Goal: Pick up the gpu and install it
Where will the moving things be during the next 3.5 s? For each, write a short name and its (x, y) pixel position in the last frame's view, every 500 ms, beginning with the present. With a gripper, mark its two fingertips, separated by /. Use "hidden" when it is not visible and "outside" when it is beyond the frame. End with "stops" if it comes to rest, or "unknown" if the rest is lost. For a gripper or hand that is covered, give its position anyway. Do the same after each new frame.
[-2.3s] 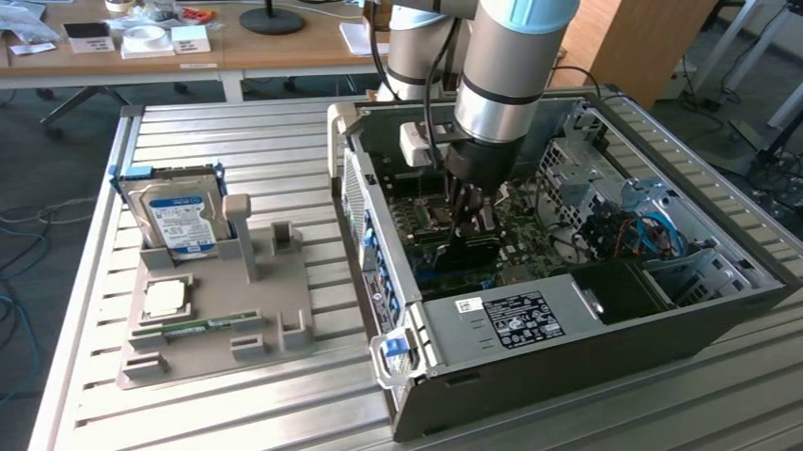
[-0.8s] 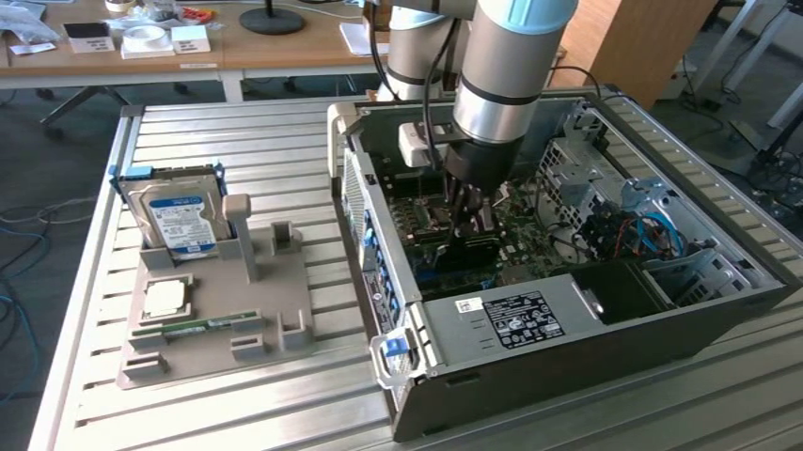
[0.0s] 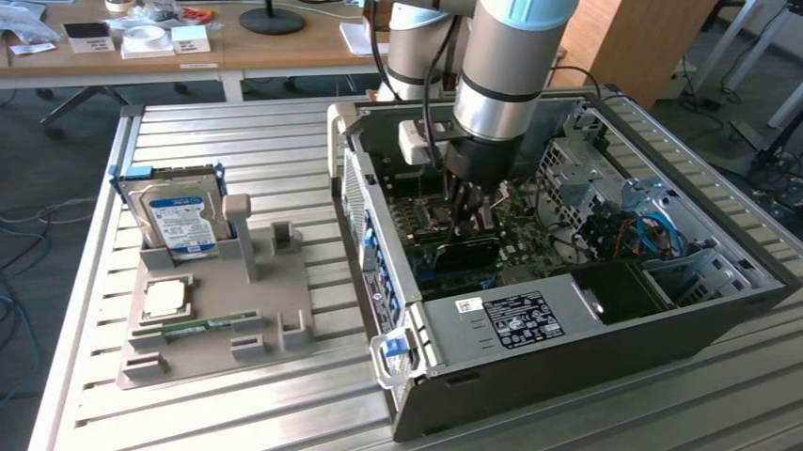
black robot gripper: (455, 243)/(454, 238) (457, 237)/(455, 232) (458, 231)/(457, 226) (460, 224)/(459, 219) (463, 214)/(462, 209) (465, 208)/(463, 203) (466, 204)/(465, 199) (468, 200)/(467, 195)

